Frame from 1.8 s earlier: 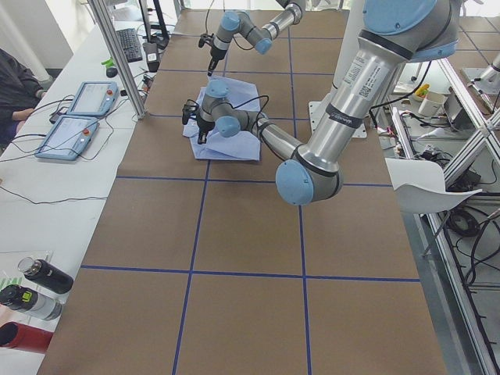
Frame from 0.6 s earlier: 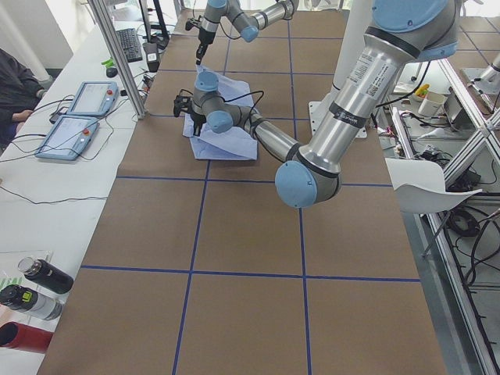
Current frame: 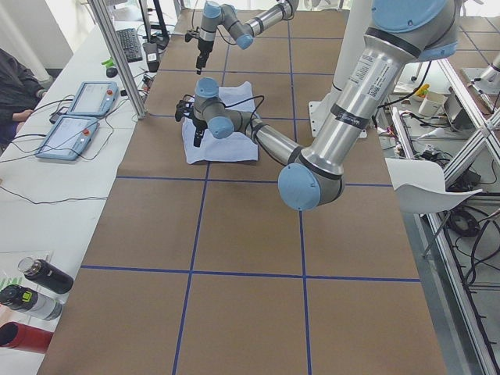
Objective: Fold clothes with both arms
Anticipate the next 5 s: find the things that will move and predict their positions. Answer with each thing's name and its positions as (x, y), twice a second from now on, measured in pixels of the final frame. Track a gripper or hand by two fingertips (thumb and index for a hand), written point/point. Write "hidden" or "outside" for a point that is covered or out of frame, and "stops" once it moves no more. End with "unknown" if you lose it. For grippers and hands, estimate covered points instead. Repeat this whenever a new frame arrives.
light blue shirt: (220, 124) (220, 124) (220, 124) (220, 124) (220, 124) (220, 124) (216, 127) (212, 130) (208, 133) (203, 135) (197, 137)
robot's left gripper: (197, 145)/(202, 131) (225, 152)/(230, 135) (244, 158)/(247, 142) (250, 160)/(252, 146) (254, 163)/(256, 151) (256, 157)/(256, 154) (255, 158)/(255, 158) (219, 173)/(219, 173) (172, 172)/(172, 172) (157, 165)/(158, 162) (166, 167)/(172, 152)
robot's right gripper: (199, 75)/(203, 69) (200, 71)/(204, 63) (200, 70)/(204, 63) (200, 70)/(204, 62) (201, 69)/(205, 62) (201, 69)/(205, 61) (201, 69)/(205, 62) (202, 69)/(205, 62) (202, 70)/(206, 63) (206, 75)/(211, 68) (223, 89)/(233, 83)

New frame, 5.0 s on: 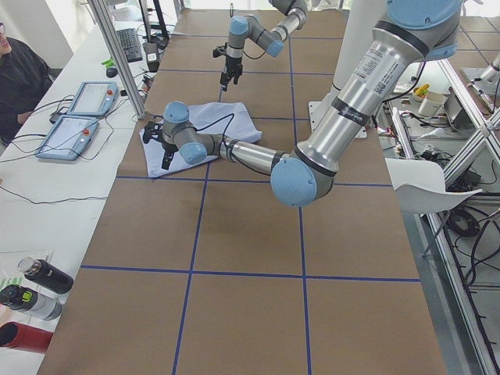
light blue shirt: (197, 138) (197, 138) (197, 138) (197, 138) (197, 138) (197, 138) (197, 137) (199, 135) (206, 130) (210, 130) (211, 130)
hand on the right: outside outside outside (50, 84)/(54, 83) (51, 81)/(57, 78) (48, 81)/(55, 78) (48, 72)/(54, 71) (54, 67)/(61, 67) (77, 72)/(83, 71) (84, 73)/(92, 71) (85, 73)/(93, 72)
robot's left gripper: (166, 167)/(172, 152) (169, 168)/(175, 151) (169, 168)/(175, 150) (169, 167)/(175, 150) (170, 166)/(175, 149) (170, 166)/(176, 149) (170, 165)/(176, 147) (199, 154)/(202, 137) (251, 145)/(249, 127) (272, 136)/(265, 121) (272, 135)/(266, 124)
robot's right gripper: (224, 90)/(234, 84) (237, 104)/(247, 99) (233, 109)/(243, 105) (232, 112)/(242, 107) (234, 112)/(243, 106) (236, 112)/(242, 109) (238, 111)/(238, 111) (241, 105)/(242, 105) (250, 98)/(250, 98) stops

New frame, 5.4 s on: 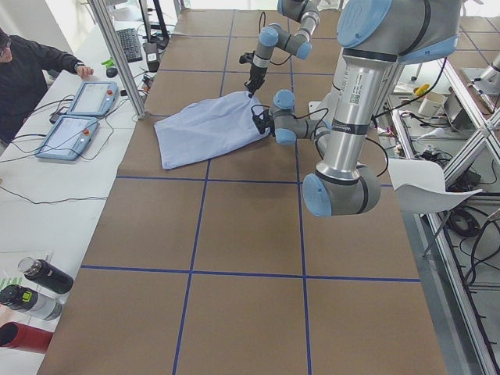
light blue shirt: (211, 130) (212, 128) (223, 125) (234, 122) (246, 119) (242, 120) (234, 122) (224, 123) (217, 122) (213, 121) (212, 121)
robot's left gripper: (270, 134)/(266, 127) (270, 125)/(270, 125) (285, 106)/(285, 105) (298, 91)/(298, 90) (276, 100)/(276, 99) (248, 107)/(248, 107) (231, 120)/(231, 120) (214, 129)/(214, 129) (200, 123)/(200, 123) (192, 131)/(192, 129) (185, 145)/(190, 129)
robot's right gripper: (250, 98)/(250, 98) (254, 96)/(254, 96) (280, 83)/(280, 83) (287, 71)/(287, 71) (270, 79)/(271, 79) (249, 86)/(249, 86) (229, 95)/(230, 95) (220, 99)/(220, 99) (213, 96)/(213, 95) (208, 100)/(209, 99) (201, 86)/(207, 77)

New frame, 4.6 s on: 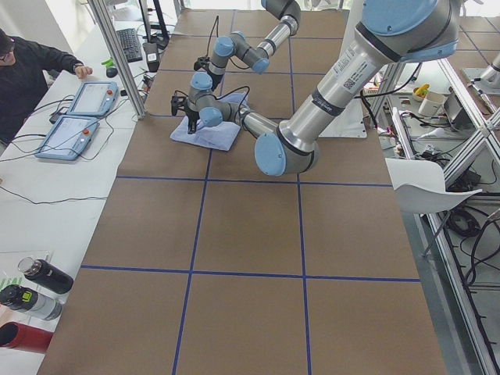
robot's left gripper: (190, 133)/(190, 128) (183, 148)/(189, 132) (167, 177)/(182, 162) (179, 230)/(193, 209) (199, 266)/(210, 240) (215, 279)/(223, 252) (219, 280)/(228, 252) (222, 283)/(230, 255) (226, 289)/(233, 261) stops
robot's right gripper: (207, 99)/(209, 97) (201, 79)/(206, 69) (212, 43)/(212, 34) (238, 17)/(236, 9) (258, 10)/(255, 3) (267, 10)/(264, 3) stops

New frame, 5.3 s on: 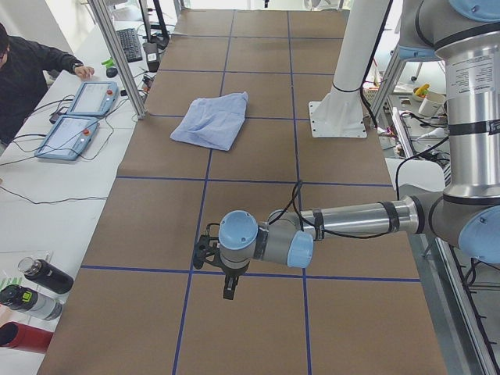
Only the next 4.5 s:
green-handled stick: (109, 62) (109, 62) (109, 62) (109, 62) (109, 62) (109, 62) (106, 60) (88, 51) (70, 42) (53, 33)
hand on the left: outside outside outside outside outside outside (85, 59)/(89, 62) (71, 58)/(76, 60) (57, 58)/(63, 59) (44, 57)/(51, 57)
hand on the right: (84, 74)/(94, 73) (77, 78)/(86, 77) (70, 82)/(79, 82) (65, 84)/(73, 85) outside outside outside outside outside outside

